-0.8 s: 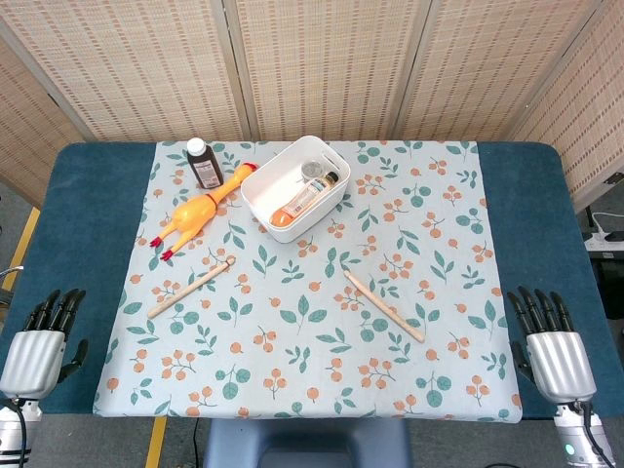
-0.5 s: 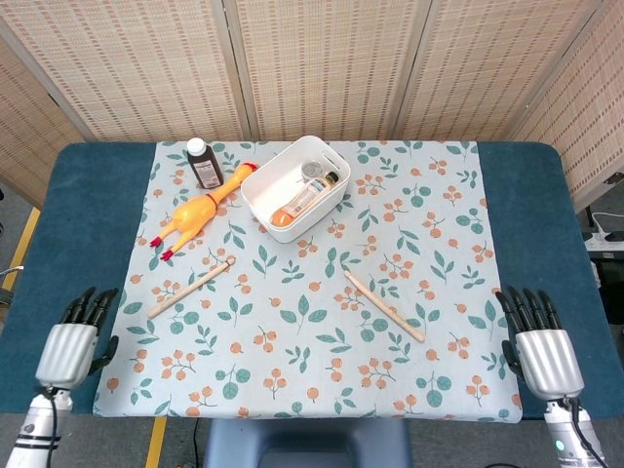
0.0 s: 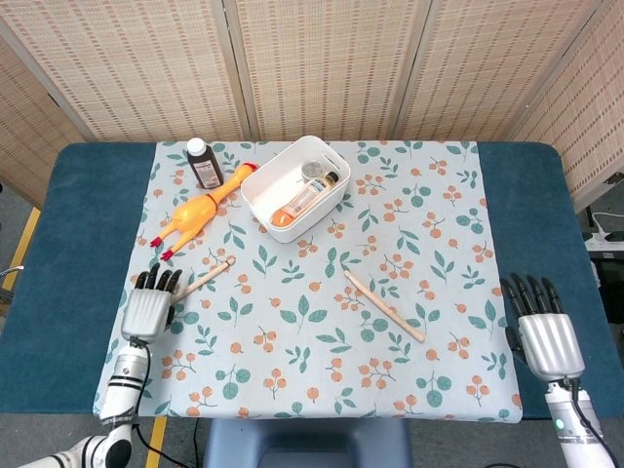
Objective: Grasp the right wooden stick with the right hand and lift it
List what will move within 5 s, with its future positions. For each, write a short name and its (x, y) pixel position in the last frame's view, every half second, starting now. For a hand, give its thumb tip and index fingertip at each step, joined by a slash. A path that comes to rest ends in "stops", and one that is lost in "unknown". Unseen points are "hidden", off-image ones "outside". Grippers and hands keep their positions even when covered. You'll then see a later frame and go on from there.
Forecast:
wooden drumstick: (190, 288) (190, 288) (190, 287) (188, 284) (185, 279) (172, 280) (165, 281) (159, 283) stops
wooden drumstick: (384, 306) (384, 306) (384, 306) (384, 306) (384, 306) (384, 306) (384, 306) (384, 306) (384, 307) (384, 314) (388, 327)
left robot hand: (173, 306)/(180, 270) (170, 304)/(176, 279) (167, 302)/(171, 284) (165, 301)/(166, 283) (163, 298)/(163, 280) (146, 300)/(147, 284) (140, 301)/(141, 284) (135, 302)/(136, 284) stops
right robot hand: (508, 328)/(502, 279) (507, 329)/(501, 280) (507, 330)/(499, 281) (505, 331)/(496, 283) (500, 331)/(491, 284) (454, 322)/(446, 284) (427, 322)/(420, 295) (404, 323)/(399, 305) (399, 326)/(394, 307) (399, 328)/(393, 310) (402, 331)/(399, 314)

